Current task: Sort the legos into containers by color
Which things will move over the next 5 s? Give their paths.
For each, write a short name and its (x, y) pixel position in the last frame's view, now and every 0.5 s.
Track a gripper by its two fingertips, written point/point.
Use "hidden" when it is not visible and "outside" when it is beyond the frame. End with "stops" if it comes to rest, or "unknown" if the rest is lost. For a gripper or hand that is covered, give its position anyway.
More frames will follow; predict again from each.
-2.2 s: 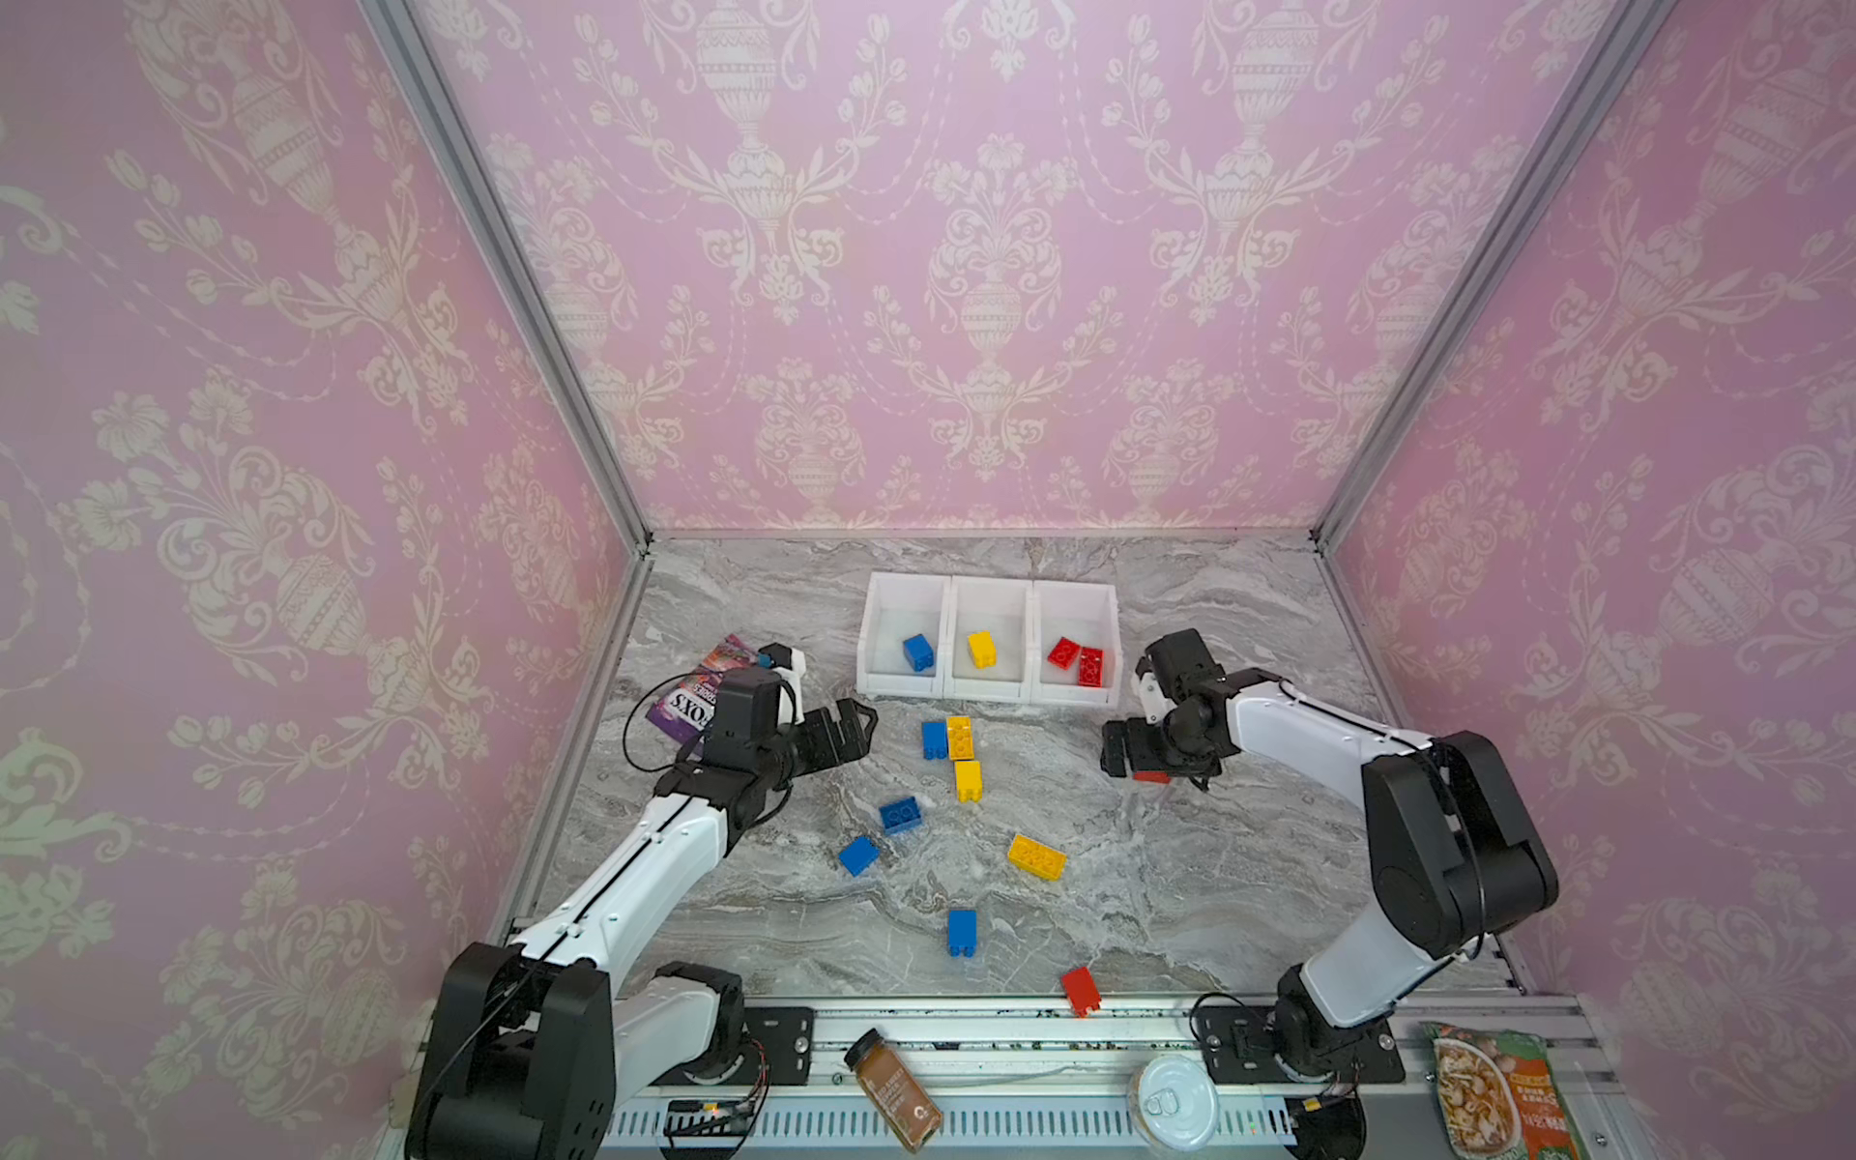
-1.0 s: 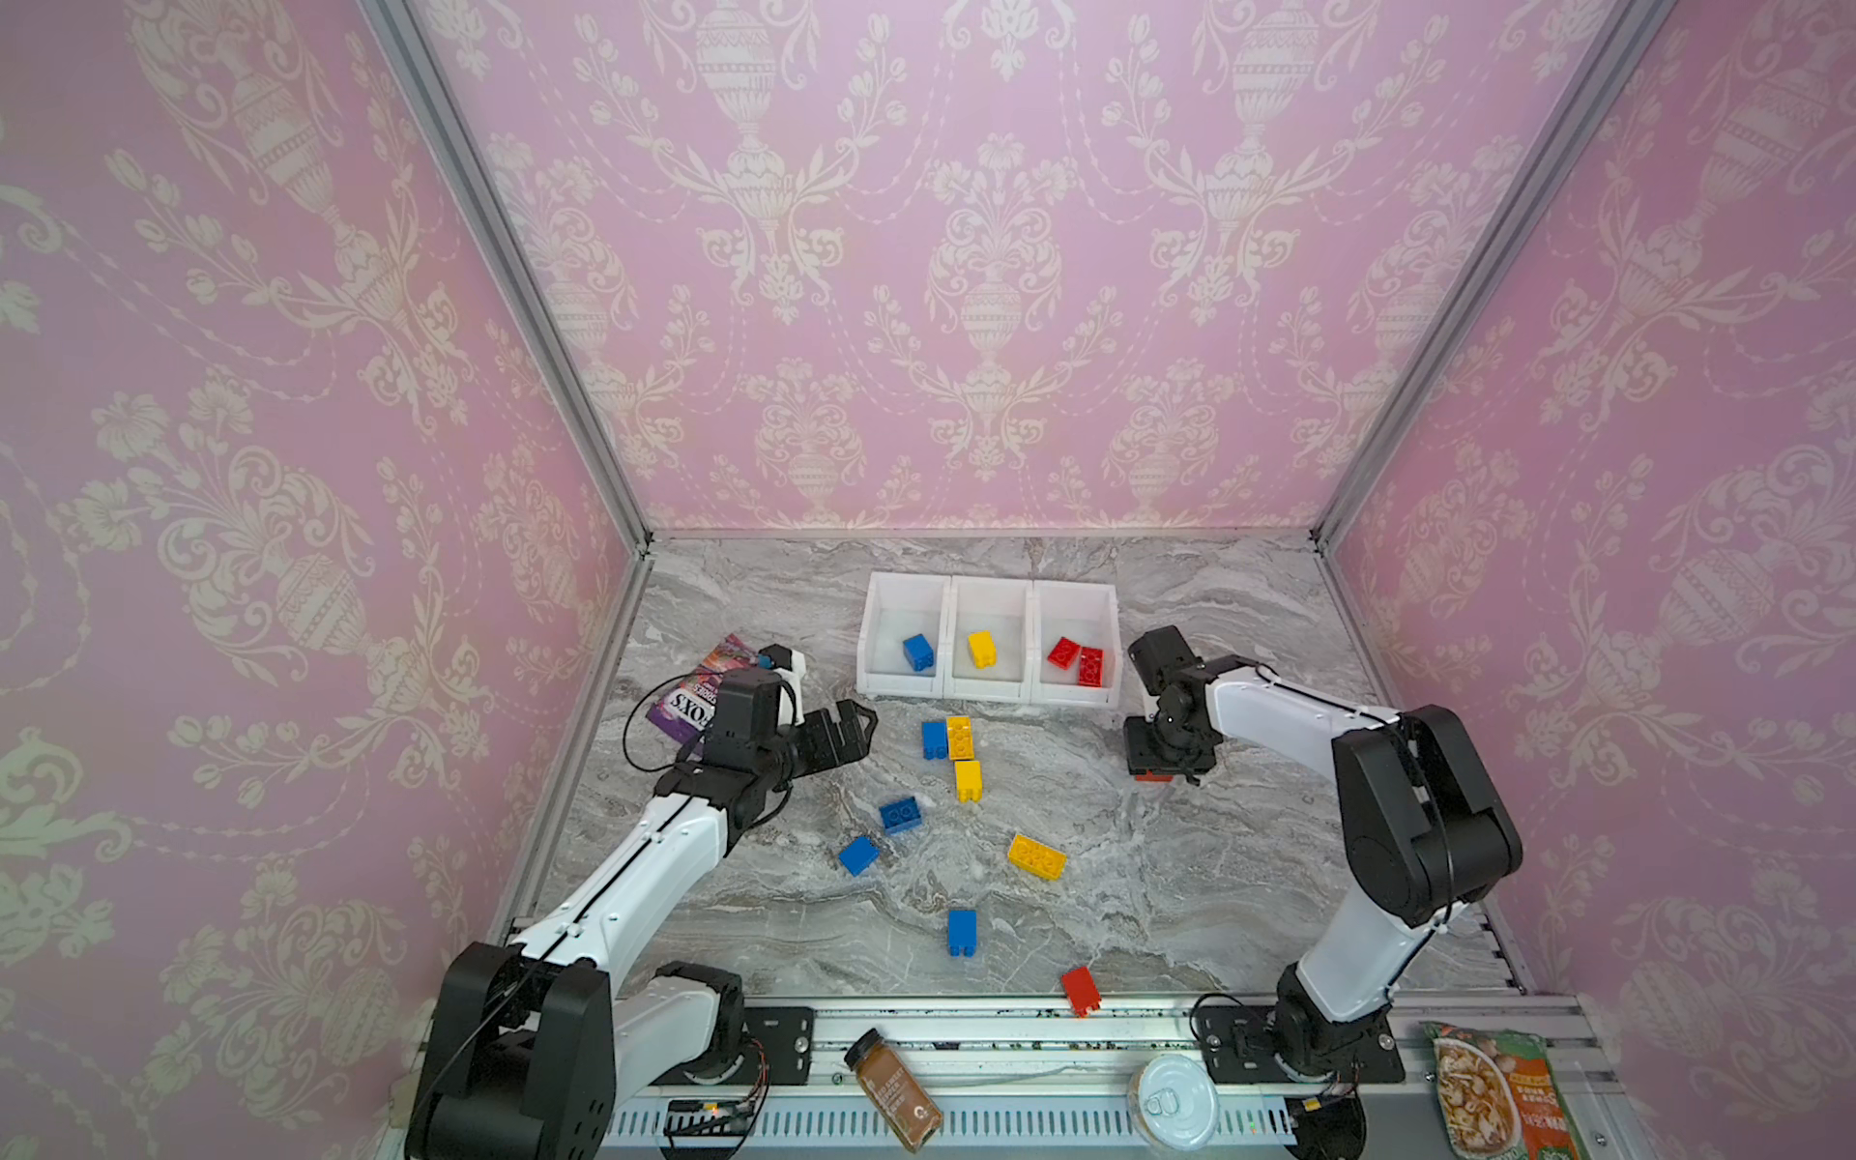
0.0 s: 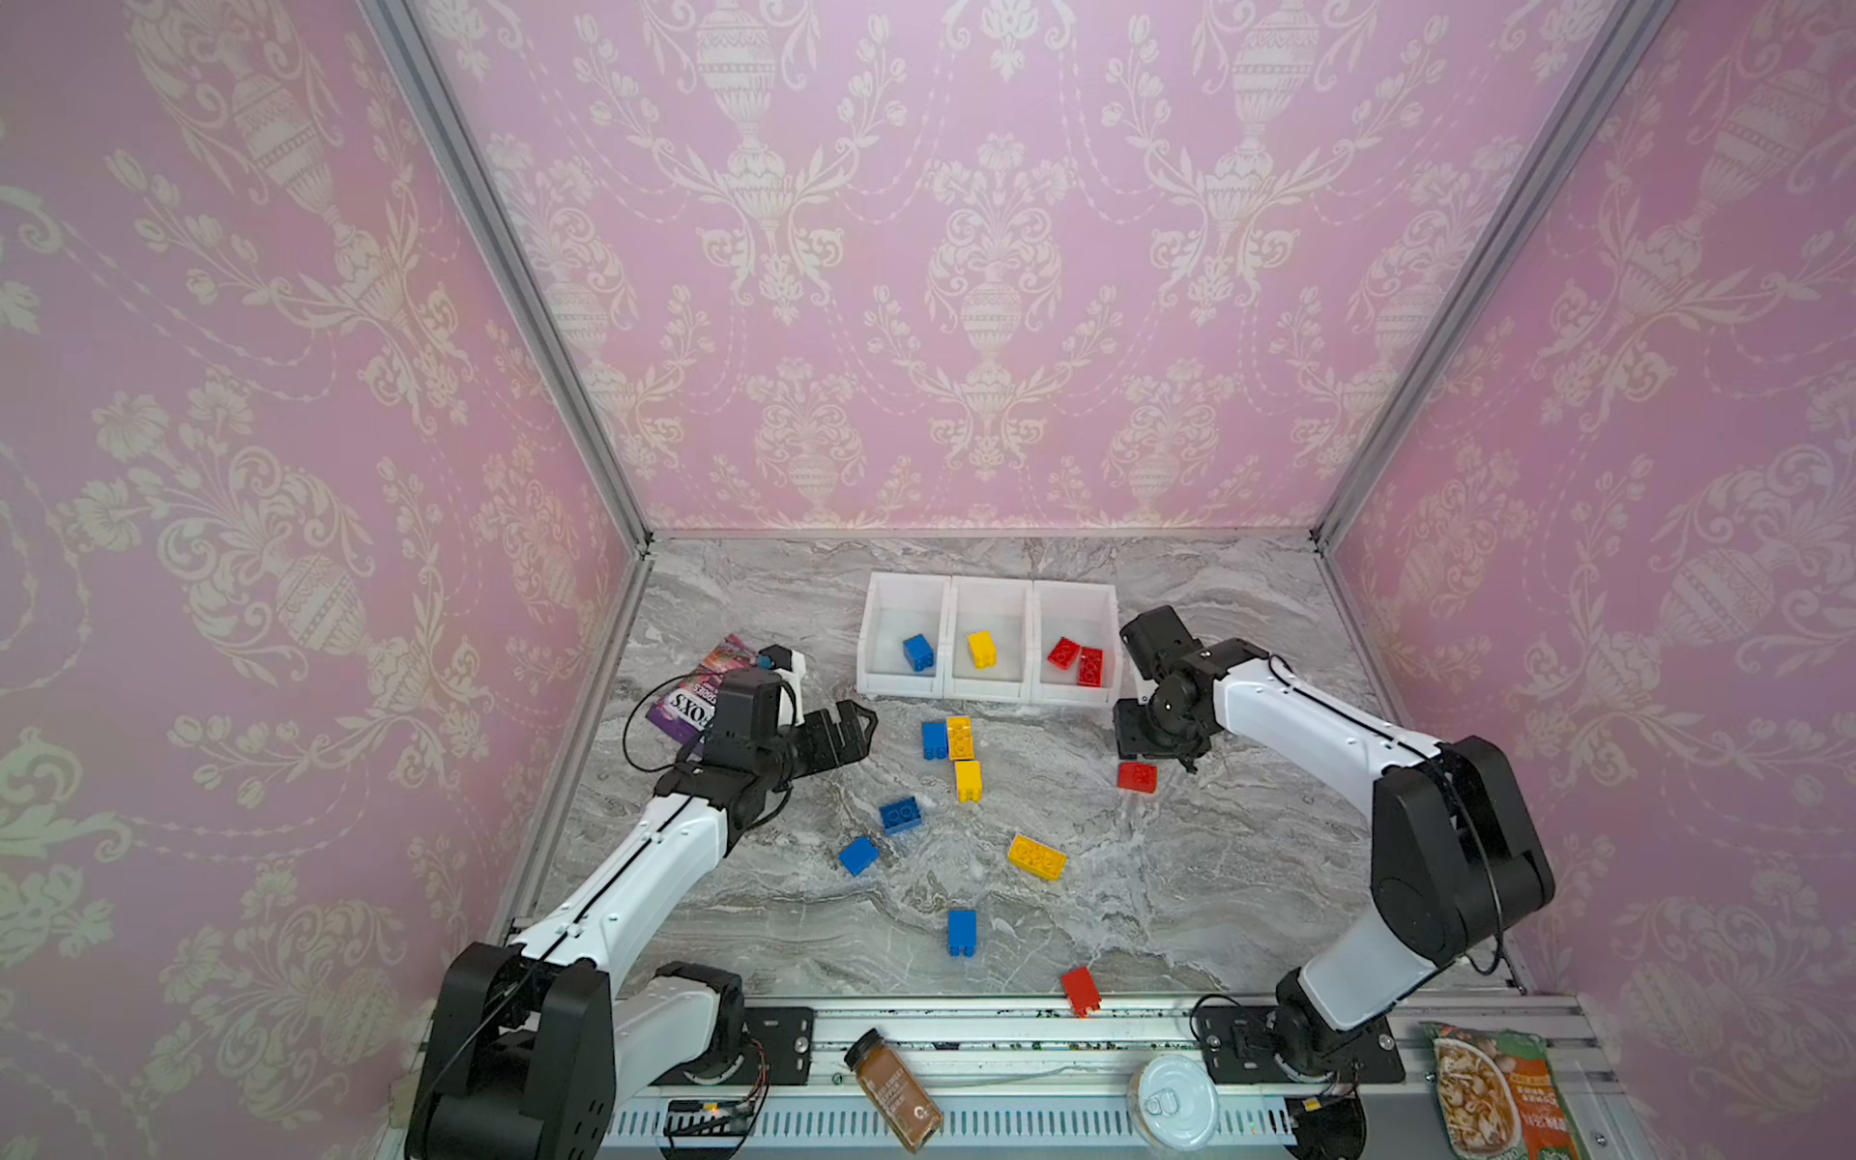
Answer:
robot's right gripper: (1122, 747)/(1161, 746) (1117, 781)/(1164, 781) (1121, 775)/(1154, 775) (1117, 768)/(1148, 768) (1082, 763)/(1147, 751) (1076, 787)/(1121, 739) (1093, 806)/(1134, 761) (1109, 810)/(1133, 784) (1117, 799)/(1132, 783) (1083, 675)/(1101, 661) (1074, 656)/(1095, 641)

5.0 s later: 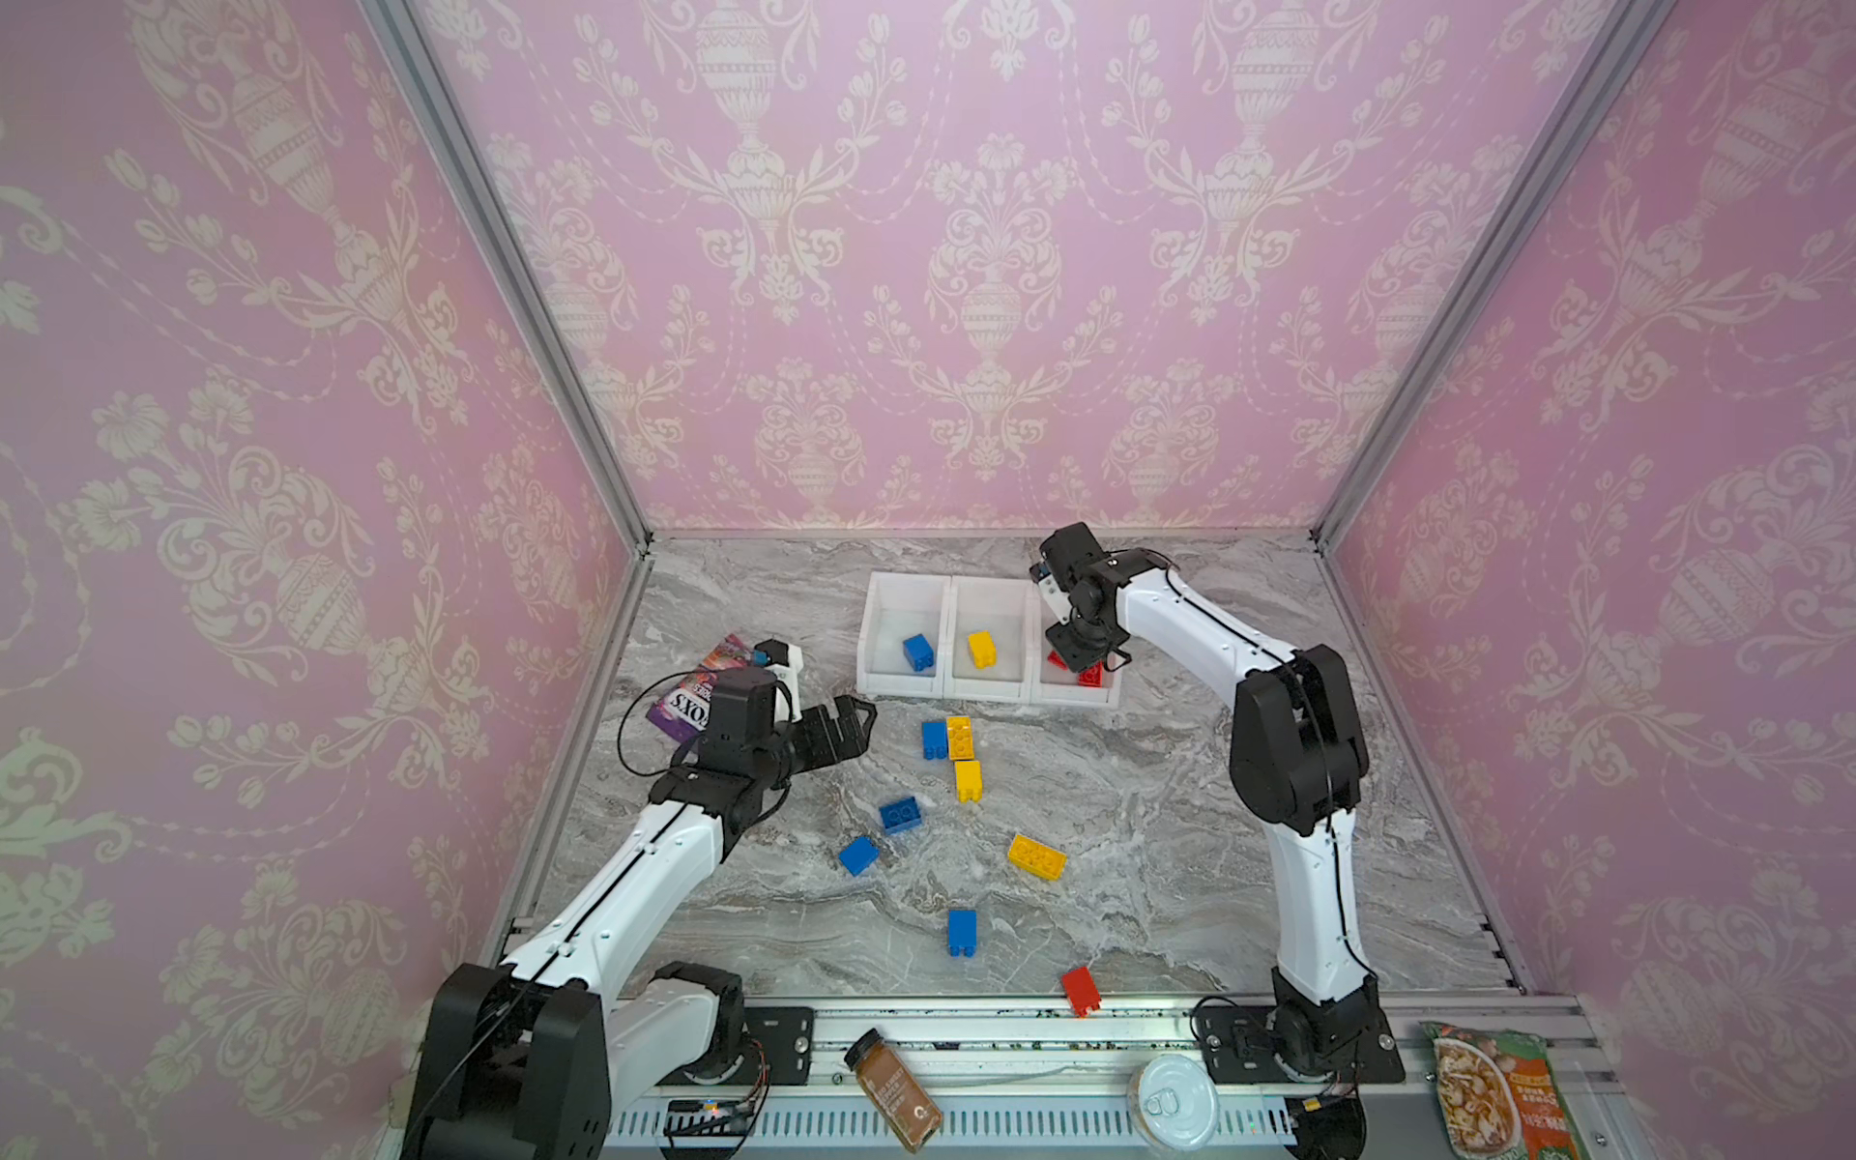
robot's right gripper: (1074, 656)/(1095, 641) (1068, 653)/(1110, 627) (1053, 720)/(1104, 683) (1049, 866)/(1108, 827) (1051, 962)/(1113, 928) (1055, 997)/(1105, 967) (1058, 999)/(1098, 976) (1068, 979)/(1091, 966) (1044, 823)/(1068, 816) (1064, 686)/(1087, 683) (1052, 625)/(1072, 623)

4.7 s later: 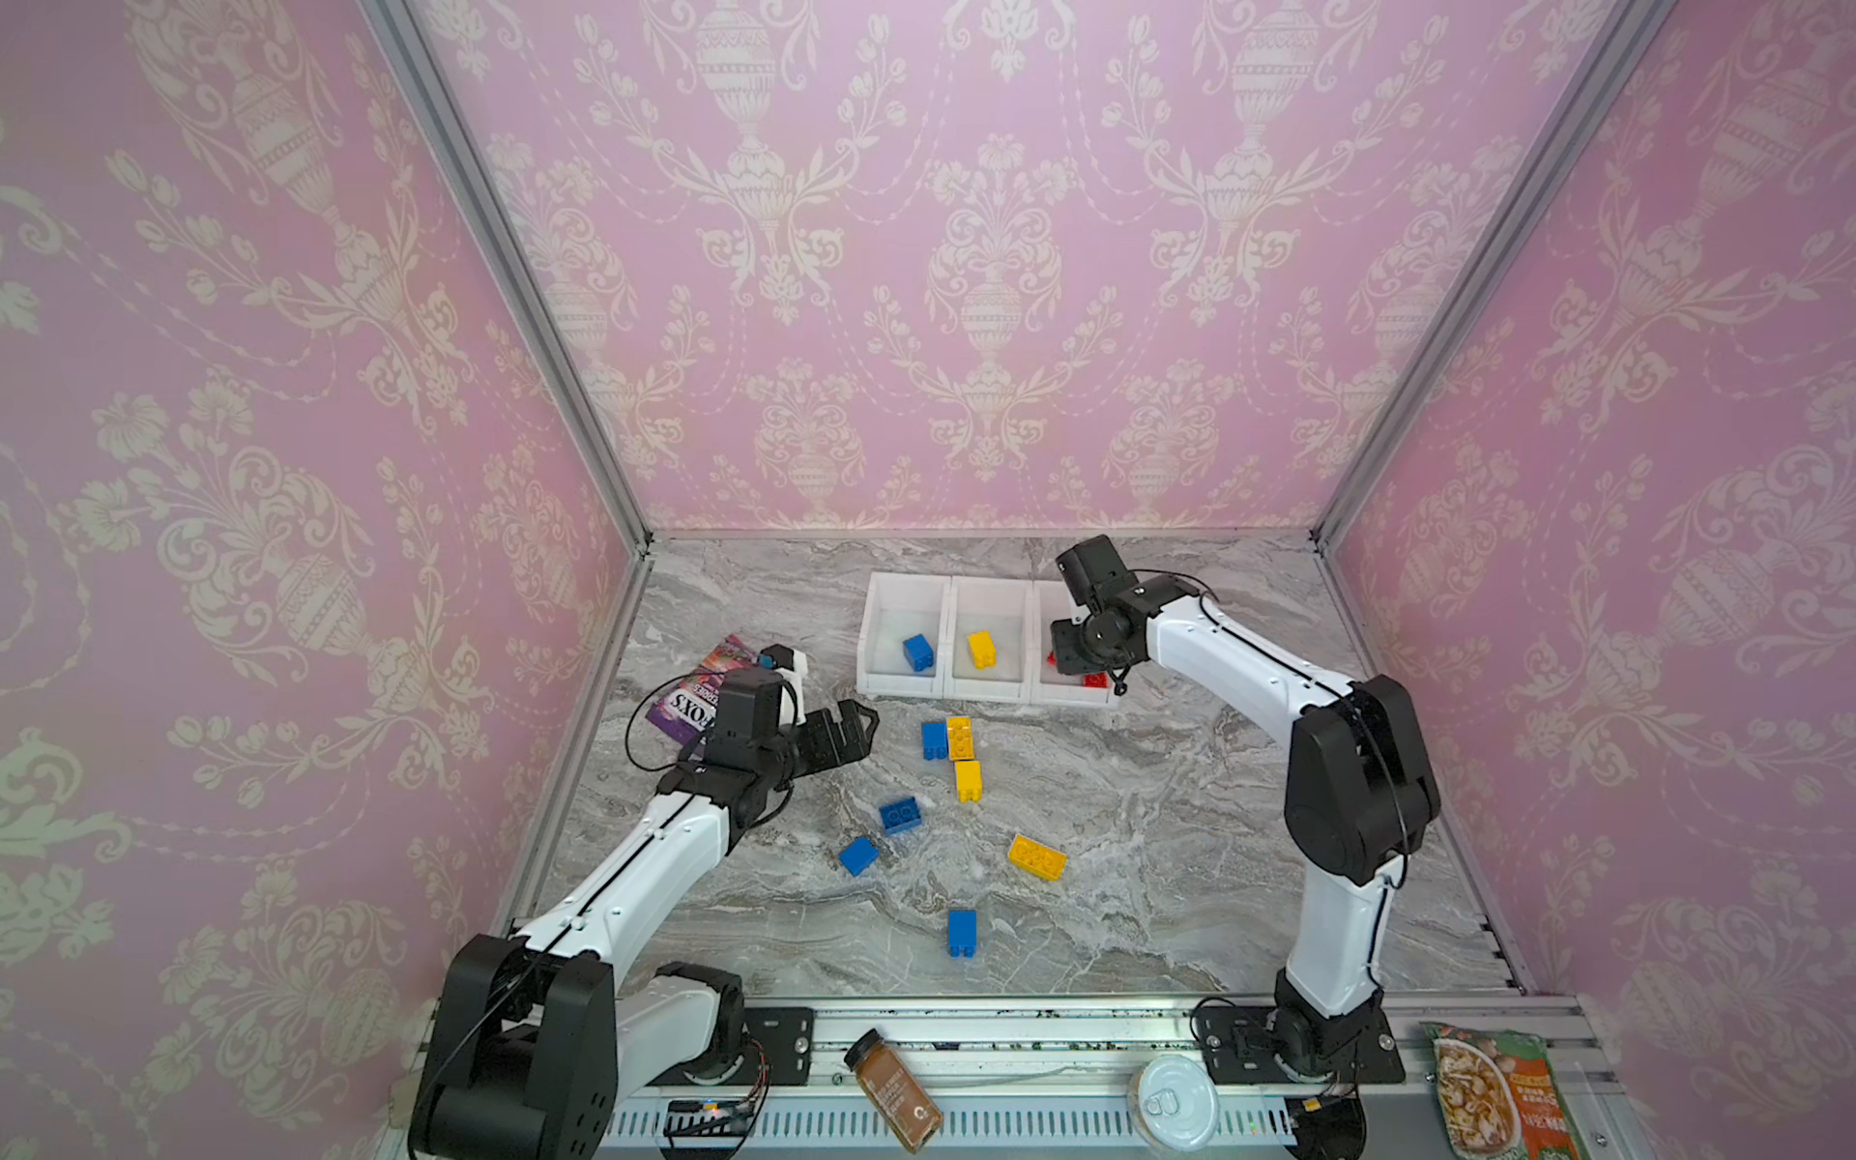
robot's left gripper: (817, 735)/(876, 718) (817, 735)/(876, 718) (817, 736)/(876, 718) (836, 755)/(902, 747) (853, 805)/(915, 788) (857, 822)/(921, 804) (867, 819)/(926, 808) (871, 820)/(923, 806) (882, 822)/(923, 808) (886, 825)/(921, 813) (892, 733)/(928, 722)
robot's right gripper: (1065, 655)/(1087, 653) (1048, 614)/(1068, 612) (1047, 630)/(1087, 626) (1025, 657)/(1085, 647) (1034, 707)/(1101, 696) (1040, 790)/(1100, 785) stops

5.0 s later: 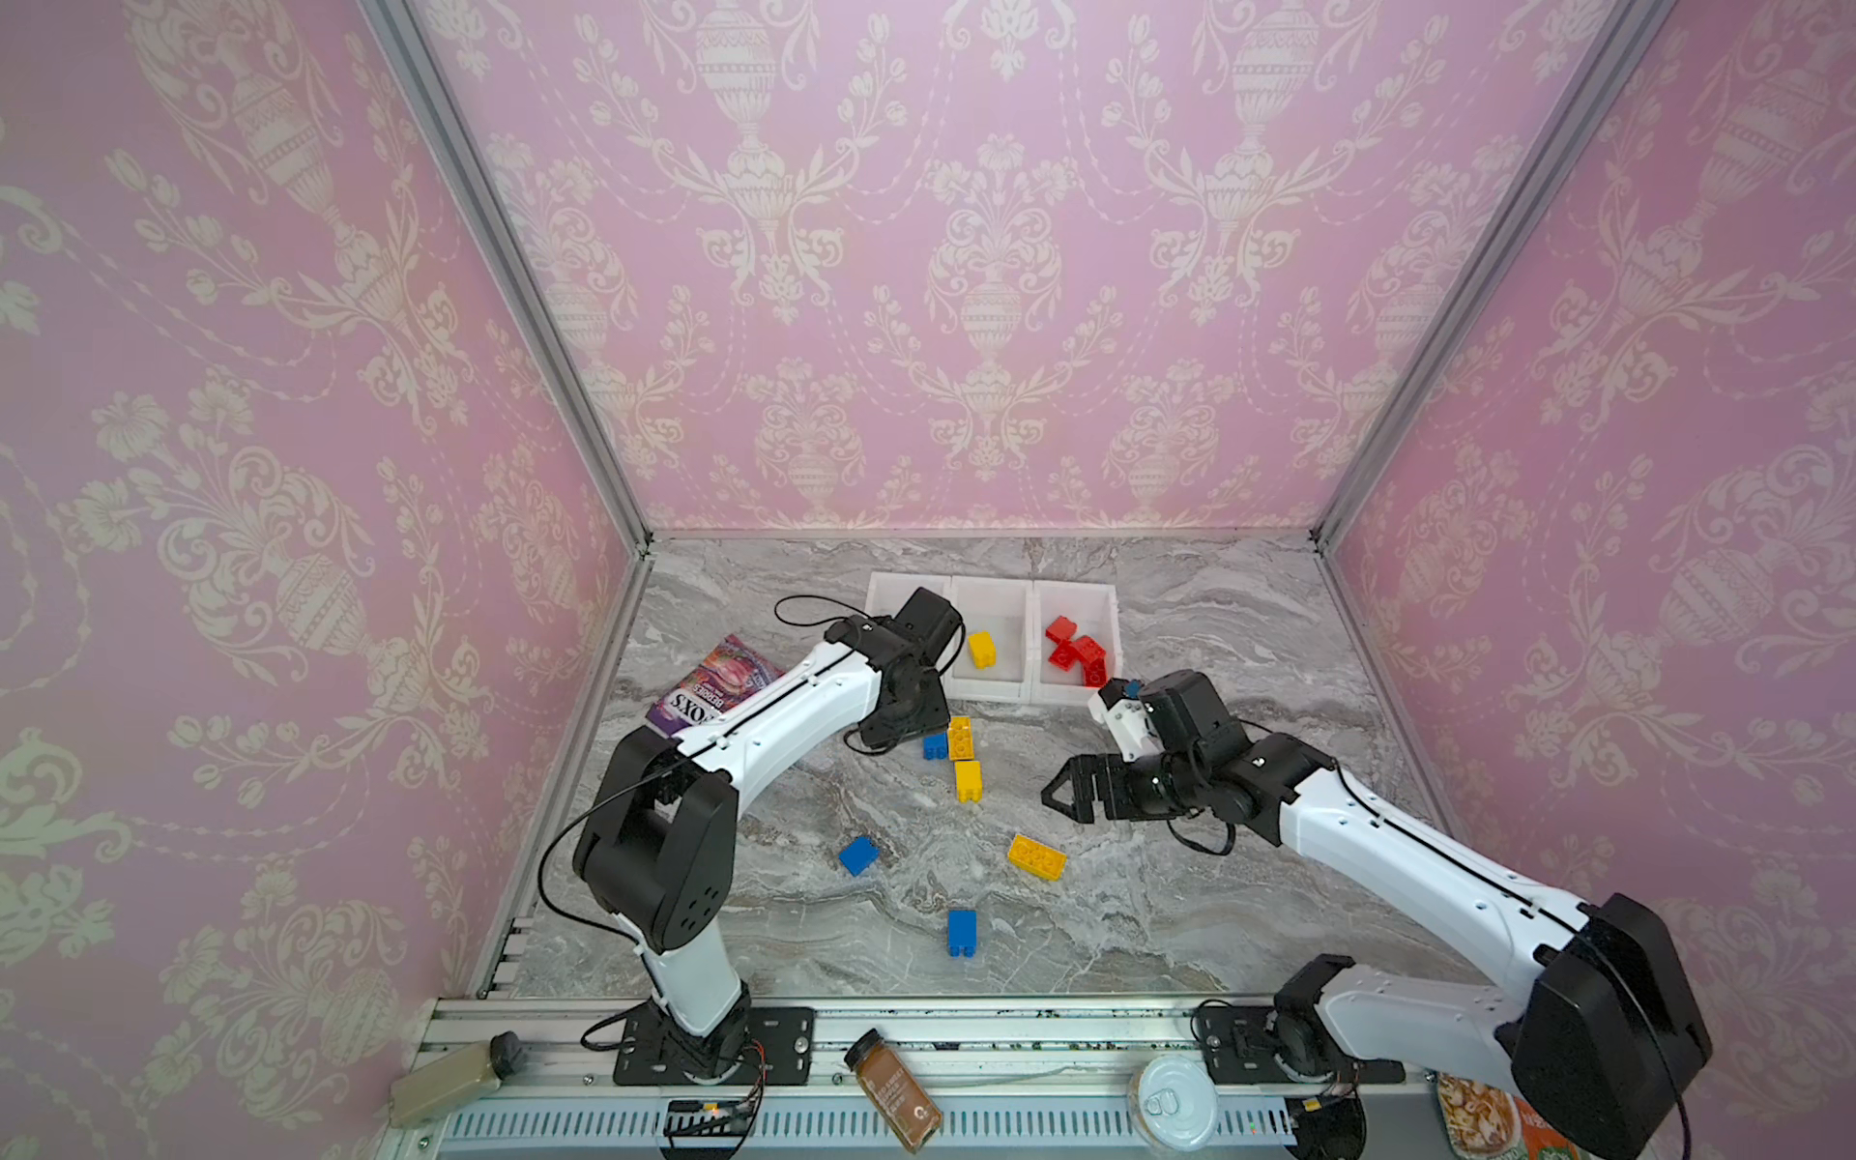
robot's left gripper: (892, 733)/(928, 722) (893, 637)/(926, 628) (886, 603)/(919, 596) (878, 617)/(924, 609) (874, 618)/(934, 602) (851, 676)/(904, 644) (847, 680)/(897, 648) (842, 688)/(892, 656) stops
robot's right gripper: (1043, 797)/(1101, 796) (1042, 792)/(1098, 792) (1036, 799)/(1093, 798) (1030, 816)/(1090, 809) (1014, 841)/(1071, 804) (1020, 876)/(1057, 825) (1025, 882)/(1049, 844) (1030, 867)/(1042, 847) (1029, 857)/(1042, 837) (1028, 728)/(1045, 713) (990, 629)/(1008, 618)

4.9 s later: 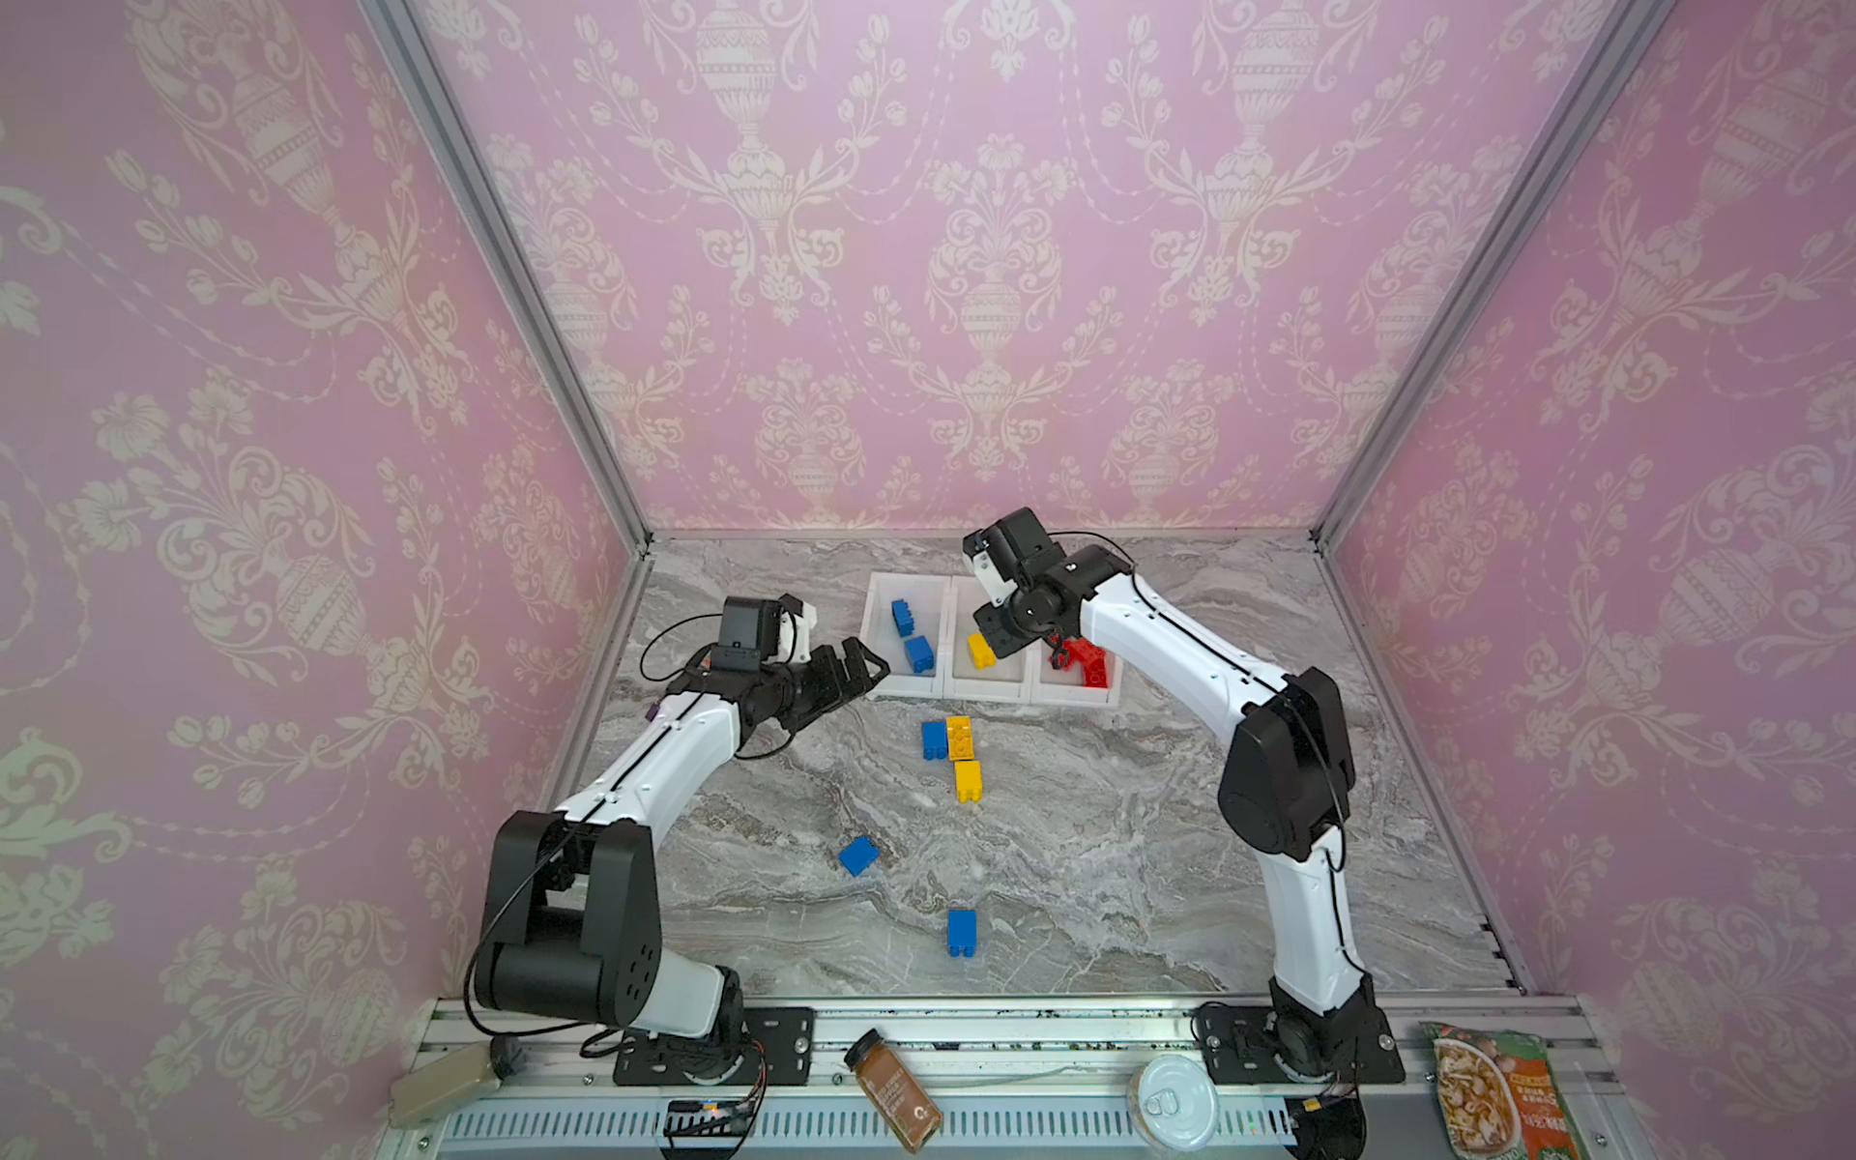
small yellow lego brick: (969, 780) (969, 780) (969, 780) (969, 781) (969, 786) (970, 786) (972, 786) (975, 785) (977, 783) hidden (995, 647)
robot's right gripper: (992, 632)/(1010, 622) (988, 630)/(1017, 615) (983, 632)/(1021, 613) (974, 659)/(1026, 635) (954, 758)/(1014, 739) (949, 779)/(1000, 768) (946, 779)/(984, 770) (955, 779)/(977, 772) (965, 761)/(987, 754) (979, 660)/(1002, 654) (980, 620)/(1001, 616)

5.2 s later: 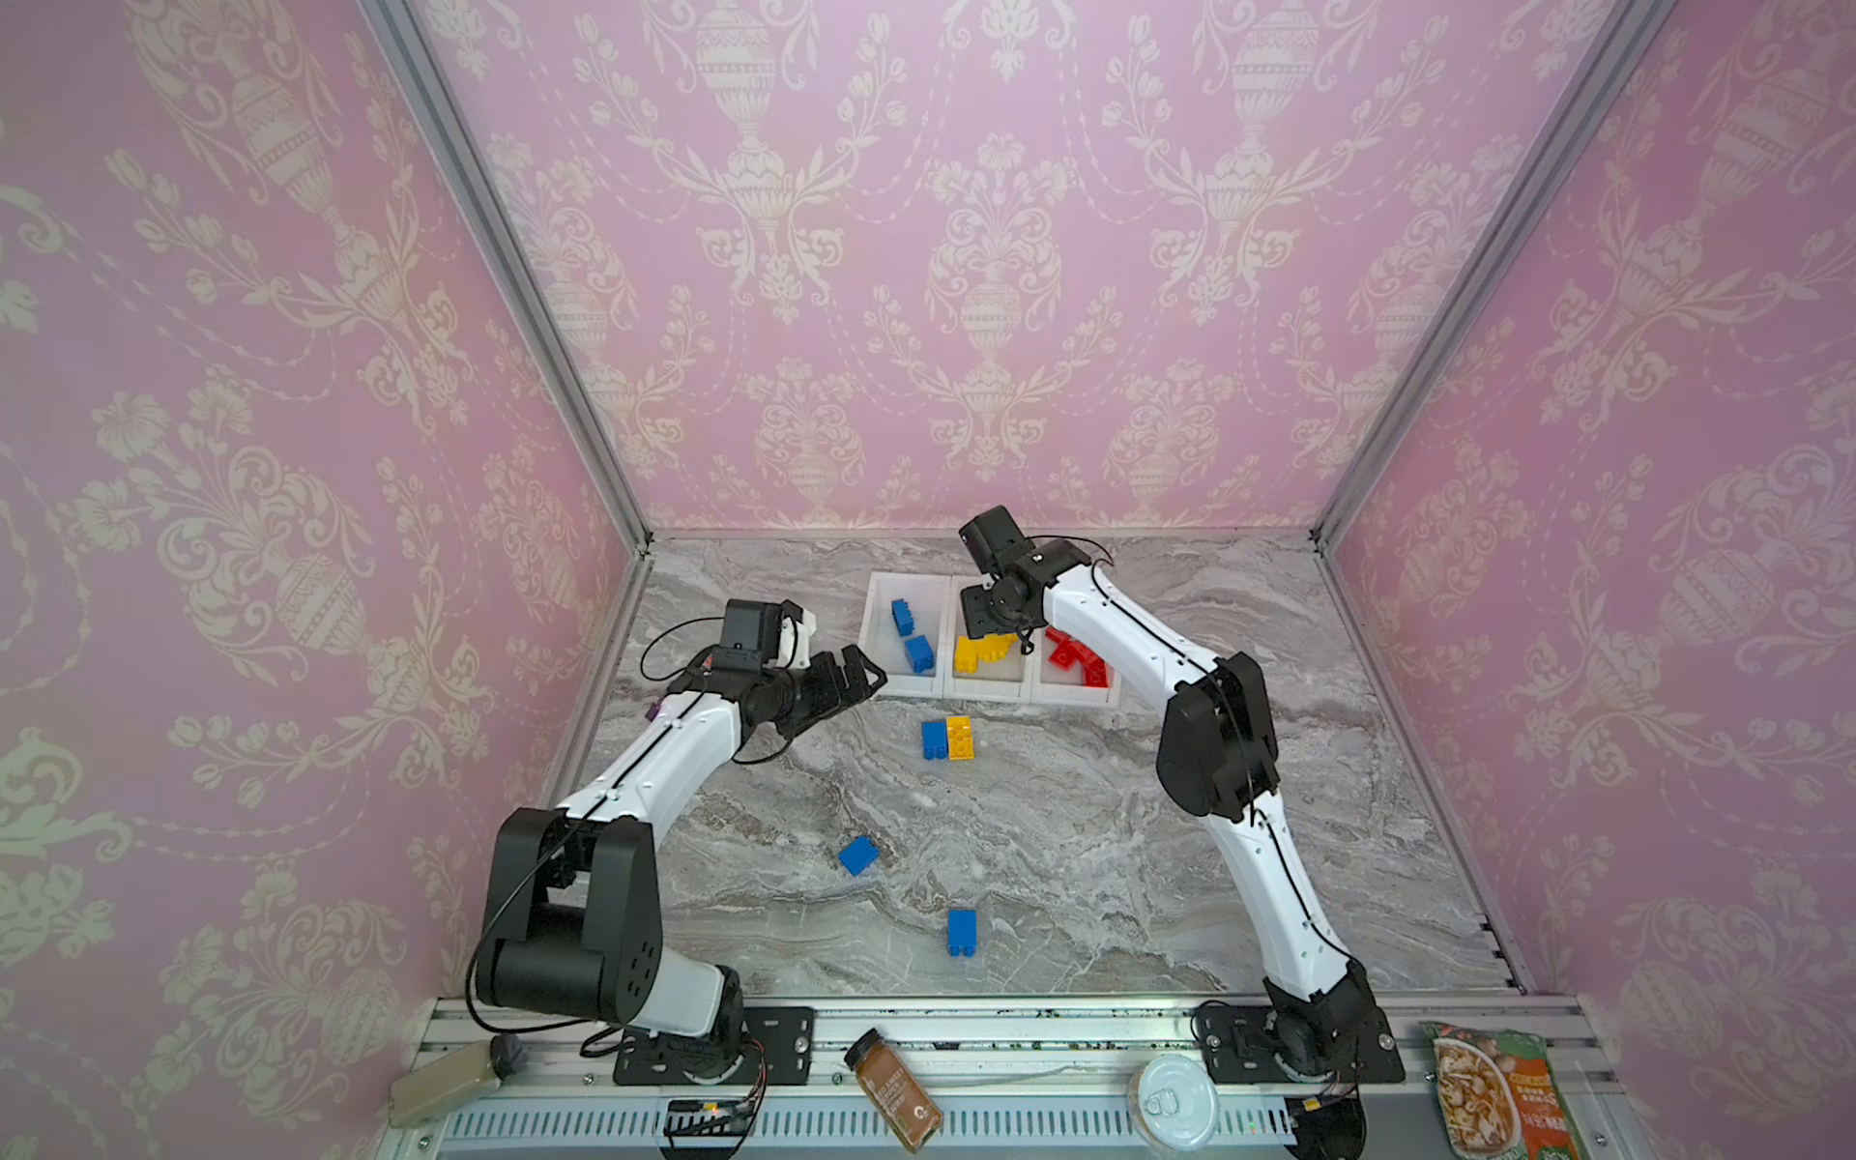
robot's left gripper: (831, 707)/(884, 678) (830, 707)/(884, 679) (838, 742)/(899, 717) (828, 834)/(894, 821) (826, 878)/(892, 862) (836, 876)/(900, 853) (869, 831)/(931, 811) (867, 830)/(923, 835) (866, 831)/(914, 839) stops
robot's right gripper: (974, 620)/(1015, 612) (969, 631)/(1020, 621) (965, 656)/(1027, 642) (986, 718)/(1050, 700) (998, 709)/(1063, 690) (1003, 704)/(1069, 685) (1007, 708)/(1074, 688) (1013, 709)/(1080, 689) (1027, 758)/(1089, 753) stops

